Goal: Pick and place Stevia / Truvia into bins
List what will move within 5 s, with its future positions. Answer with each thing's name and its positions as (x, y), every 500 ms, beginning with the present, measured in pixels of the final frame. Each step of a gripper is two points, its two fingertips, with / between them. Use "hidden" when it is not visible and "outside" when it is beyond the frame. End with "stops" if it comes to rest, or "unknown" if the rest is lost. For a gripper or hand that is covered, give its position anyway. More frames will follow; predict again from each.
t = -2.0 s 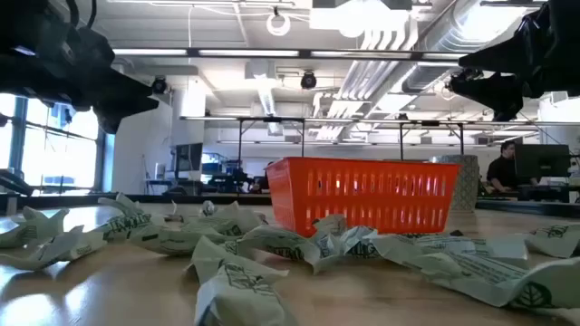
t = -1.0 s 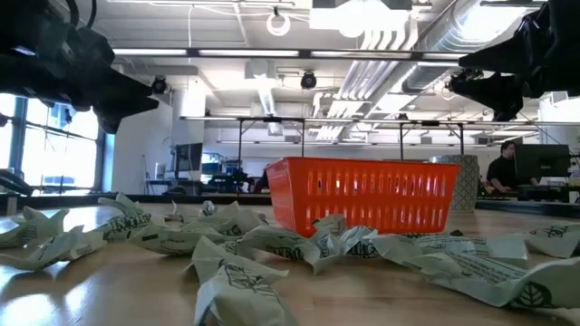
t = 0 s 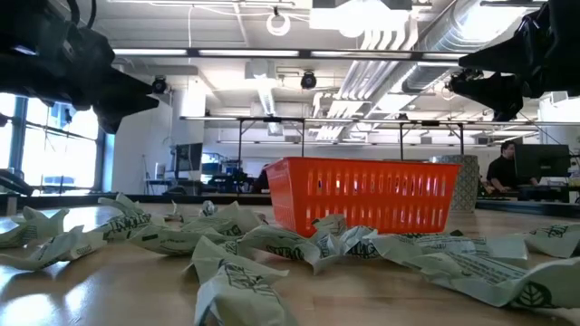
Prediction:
robot's left gripper: (158, 102)/(152, 88) (155, 107)/(156, 84) (159, 111)/(162, 89) (160, 113)/(163, 94) (160, 112)/(163, 92) (160, 111)/(162, 90) (159, 110)/(161, 89) (159, 110)/(161, 89) (153, 113)/(152, 90) (145, 139)/(146, 116) (145, 139)/(145, 117)
robot's right gripper: (458, 67)/(450, 90) (458, 67)/(450, 90) (456, 73)/(449, 84) (460, 29)/(458, 62) (435, 102)/(439, 132) (408, 171)/(387, 169) (410, 222)/(385, 215) (407, 202)/(407, 202) (363, 141)/(362, 146) (474, 149)/(450, 153) outside

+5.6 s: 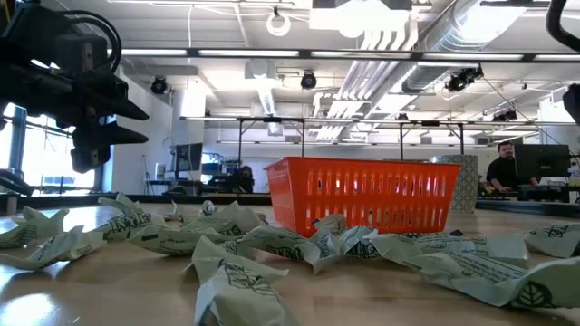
red plastic basket: (362, 196) (362, 196) (362, 196) (362, 196) (362, 196) (362, 196) (362, 196) (362, 196) (362, 196) (335, 197) (313, 195)
pale green sweetener packet: (555, 241) (524, 237) (512, 235) stops
robot's left gripper: (145, 140)/(146, 117) (147, 142)/(149, 121) (142, 149)/(143, 126) (138, 172)/(155, 145) (164, 204)/(195, 195) (156, 225)/(166, 226) (290, 125)/(291, 124) (322, 156)/(337, 132) (198, 126)/(204, 121) (117, 123)/(117, 122) (91, 137)/(91, 137)
robot's right gripper: outside (517, 137)/(518, 138) (368, 143)/(377, 156) (412, 127)/(429, 141) (477, 166)/(482, 164) (472, 145)/(480, 146) (476, 142)/(487, 144) (520, 137)/(506, 146) (503, 170)/(488, 197) (383, 206)/(392, 210) (475, 156)/(480, 171)

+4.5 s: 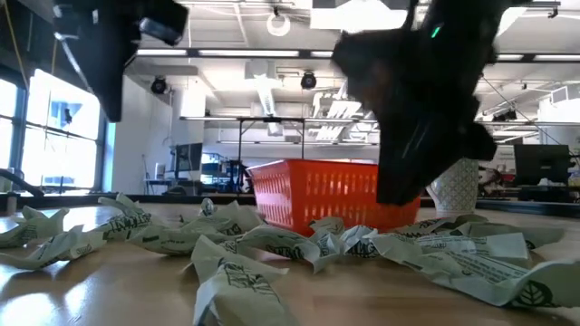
red plastic basket: (335, 197) (313, 195) (295, 195) stops
pale green sweetener packet: (38, 220) (38, 220) (38, 220) (38, 220) (38, 220) (38, 220) (38, 220) (93, 189) (148, 158) (275, 100) hidden
pale green sweetener packet: (123, 207) (123, 207) (123, 207) (123, 207) (123, 207) (123, 207) (123, 207) (139, 209) (156, 210) (162, 211) (162, 211)
robot's left gripper: (117, 123)/(117, 122) (91, 137)/(91, 137) (101, 136)/(100, 135) (96, 137)/(96, 136) (103, 134)/(103, 133) (85, 143)/(86, 136) (77, 174)/(20, 175) (69, 226)/outside (119, 205)/(117, 205) (267, 141)/(266, 138) (229, 128)/(232, 110)
robot's right gripper: (383, 206)/(392, 210) (475, 156)/(480, 171) outside outside (349, 118)/(351, 122) (310, 113)/(323, 138) (430, 107)/(416, 122) (450, 105)/(432, 116) (534, 89)/(513, 101) (562, 84)/(546, 92) (552, 127)/(515, 146)

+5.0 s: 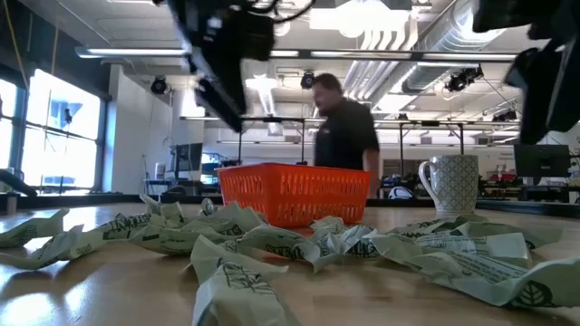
pale green sweetener packet: (512, 235) (512, 235) (498, 234) (466, 221) (456, 212) (457, 229) stops
pale green sweetener packet: (439, 226) (439, 226) (432, 226) (419, 213) (419, 198) (420, 216) (416, 217) (413, 219) (408, 221) (407, 221) (396, 221)
pale green sweetener packet: hidden hidden hidden (456, 212) (450, 199) (443, 221) (441, 225) (437, 226) stops
robot's left gripper: (237, 132)/(241, 113) (140, 122)/(132, 113) (94, 142)/(83, 137) (94, 143)/(83, 137) (96, 142)/(85, 137) (97, 142)/(87, 137) stops
robot's right gripper: (553, 129)/(521, 145) (518, 215)/(477, 214) (469, 228)/(441, 232) (440, 229)/(432, 233) (410, 168)/(404, 176) (462, 195)/(439, 207) (451, 196)/(429, 203) (444, 202)/(424, 208) (439, 222)/(419, 223) (430, 217)/(417, 218) (414, 220)/(410, 219)

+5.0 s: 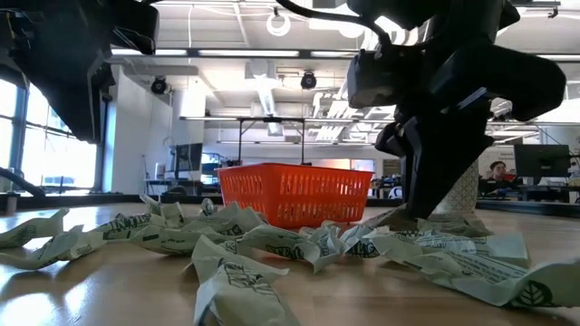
pale green sweetener packet: (395, 221) (352, 174) (315, 144) hidden hidden hidden hidden hidden hidden hidden hidden
pale green sweetener packet: (433, 227) (433, 227) (433, 227) (433, 227) (433, 227) (427, 213) (403, 158) hidden hidden hidden hidden
robot's left gripper: (98, 143)/(91, 139) (99, 143)/(91, 139) (99, 142)/(92, 139) (99, 143)/(92, 138) (98, 143)/(91, 139) (98, 143)/(91, 139) (99, 142)/(92, 139) (99, 142)/(93, 138) (128, 175)/(130, 168) (126, 173)/(128, 161) (129, 173)/(131, 162)
robot's right gripper: (413, 219)/(409, 219) (376, 148)/(376, 148) (324, 154)/(324, 155) (404, 167)/(382, 170) (437, 220)/(414, 218) (424, 231)/(418, 230) (370, 125)/(370, 125) (314, 129)/(317, 143) (422, 143)/(410, 147) (500, 197)/(461, 197) (476, 223)/(438, 225)

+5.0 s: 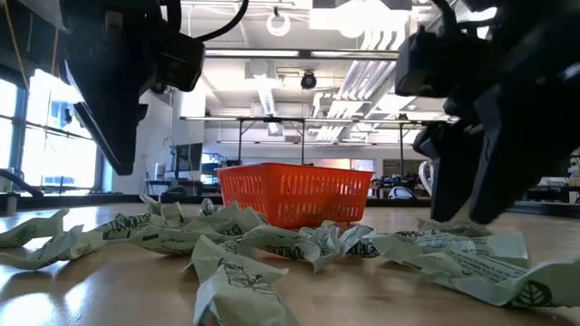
pale green sweetener packet: (455, 229) (459, 227) (384, 139) hidden hidden hidden hidden hidden hidden hidden hidden
pale green sweetener packet: (162, 211) (162, 211) (162, 211) (162, 211) (162, 211) (162, 211) (144, 212) (141, 213) (155, 212) (164, 212) (164, 212)
robot's left gripper: (129, 173)/(131, 162) (136, 173)/(138, 163) (122, 169)/(124, 160) (133, 146)/(137, 138) (135, 175)/(146, 164) (145, 185)/(165, 173) (146, 201)/(166, 190) (138, 217)/(157, 204) (149, 210)/(149, 210) (109, 216)/(123, 205) (122, 222)/(142, 205)
robot's right gripper: (476, 223)/(438, 225) (475, 242)/(461, 239) (401, 149)/(401, 149) (315, 132)/(318, 138) (386, 143)/(388, 153) (432, 187)/(446, 195) (431, 186)/(444, 195) (430, 186)/(443, 194) (431, 187)/(444, 194) (430, 188)/(442, 194) (428, 188)/(439, 193)

